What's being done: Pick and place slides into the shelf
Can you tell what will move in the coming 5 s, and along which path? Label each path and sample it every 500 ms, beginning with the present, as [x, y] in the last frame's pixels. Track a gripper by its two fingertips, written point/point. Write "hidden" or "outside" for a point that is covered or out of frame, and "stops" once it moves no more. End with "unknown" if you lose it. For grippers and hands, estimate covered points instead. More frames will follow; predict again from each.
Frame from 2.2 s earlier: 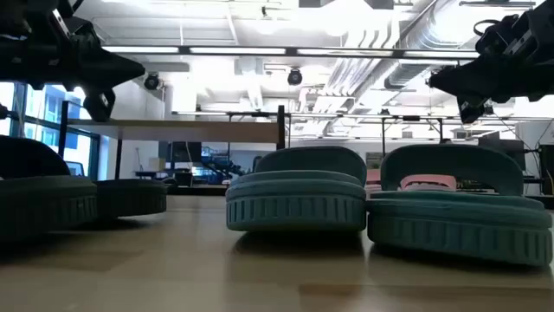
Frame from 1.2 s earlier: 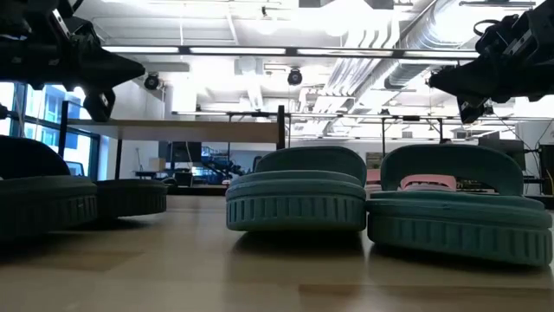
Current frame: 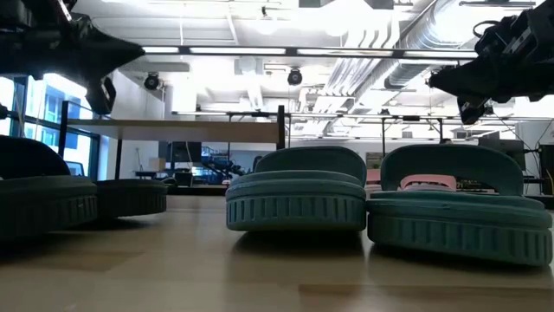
robot's left gripper: [145, 48]/[145, 47] [143, 27]/[142, 26] outside outside outside [214, 20]/[214, 19] stops
robot's right gripper: [430, 82]/[430, 82] [427, 49]/[427, 49] outside outside outside [431, 5]/[432, 9] [425, 49]/[428, 48] [424, 124]/[427, 120] [433, 162]/[435, 155] [429, 174]/[430, 166] [427, 184]/[429, 174]

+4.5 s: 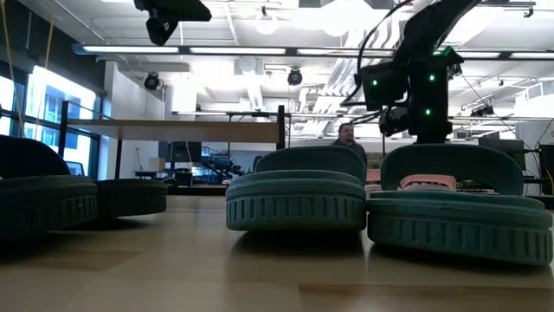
pink slide sandal: [428, 188] [435, 185] [441, 181] [445, 158] [422, 61] [338, 0] [290, 28] [251, 76] [244, 93] [244, 102] [245, 111]
robot's left gripper: [214, 19]/[214, 18] [214, 19]/[214, 18] [214, 19]/[214, 18] [214, 19]/[214, 19] [214, 19]/[214, 19] [215, 19]/[215, 18] [207, 5]/[207, 5] outside stops
robot's right gripper: [429, 174]/[430, 166] [427, 184]/[429, 174] [431, 182]/[432, 177] [454, 161]/[454, 160] [412, 56]/[412, 56] outside [290, 22]/[290, 22] [251, 78]/[251, 78] [247, 102]/[247, 102] [241, 105]/[242, 103] [238, 110]/[242, 106]

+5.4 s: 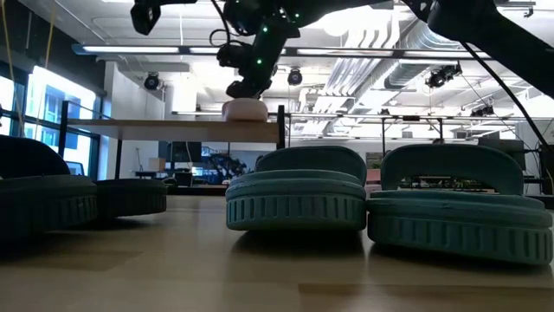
pink slide sandal: [371, 184] [371, 184] [371, 184] [371, 184] [371, 184] [371, 184] [371, 184] [371, 183] [370, 181] [369, 180] [349, 119]
robot's left gripper: outside outside outside outside outside [198, 4]/[198, 4] [194, 12]/[194, 11] stops
robot's right gripper: [239, 112]/[245, 105] [245, 80]/[250, 77] [305, 5]/[304, 9] outside [379, 107]/[378, 101] [381, 157]/[382, 151] [374, 175]/[375, 166] [373, 181]/[375, 171] [372, 180]/[375, 172] [374, 174]/[375, 174] [354, 132]/[354, 132]

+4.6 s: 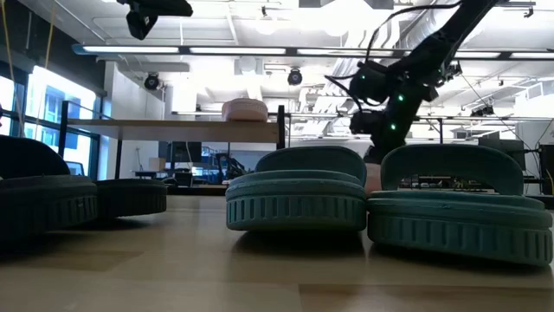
pink slide sandal: [369, 179] [344, 104] [319, 29] [264, 4] [220, 28] [207, 62] [202, 82] [202, 96] [202, 98] [202, 99] [201, 104]
robot's left gripper: [195, 13]/[195, 12] [195, 11]/[195, 11] [195, 11]/[195, 11] [195, 11]/[195, 11] outside outside stops
robot's right gripper: [372, 171]/[372, 171] [351, 118]/[351, 117] [324, 31]/[324, 31] outside [224, 32]/[224, 32] [215, 61]/[215, 61] [211, 83]/[211, 83] [211, 88]/[211, 88] [209, 89]/[212, 87] stops

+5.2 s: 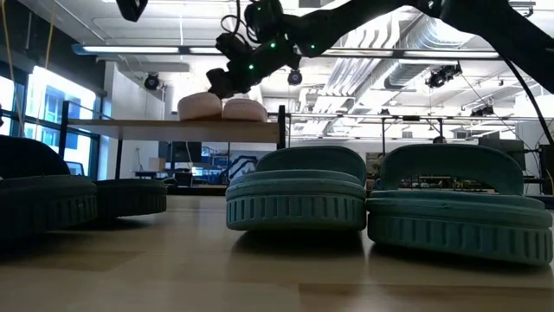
robot's left gripper: outside outside outside [190, 33]/[191, 33] [196, 73]/[197, 74] [197, 82]/[201, 89] [197, 99]/[198, 106] [199, 103]/[199, 105] [194, 99]/[194, 100] [203, 98]/[203, 98] [204, 110]/[204, 110]
robot's right gripper: [207, 95]/[214, 93] [210, 96]/[217, 95] [217, 81]/[223, 81] [260, 18]/[263, 23] [313, 31]/[314, 32] outside/[339, 0] outside/[336, 2] stops

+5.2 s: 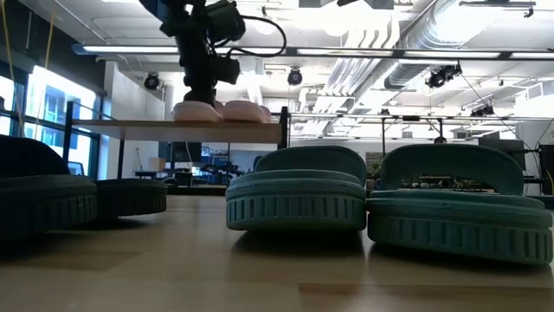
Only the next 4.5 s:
robot's left gripper: [205, 108]/[205, 108] [209, 108]/[209, 108] [209, 109]/[209, 111] [209, 106]/[209, 113] [206, 97]/[206, 106] [201, 82]/[205, 89] [205, 81]/[210, 84] outside outside [81, 29]/[90, 5]
robot's right gripper: [340, 0]/[338, 4] [340, 0]/[338, 4] [340, 0]/[338, 4] [340, 0]/[338, 4] [340, 0]/[338, 4] [341, 0]/[339, 4] [348, 4]/[345, 9] outside/[348, 4] [354, 9]/[354, 15] [358, 9]/[358, 14]

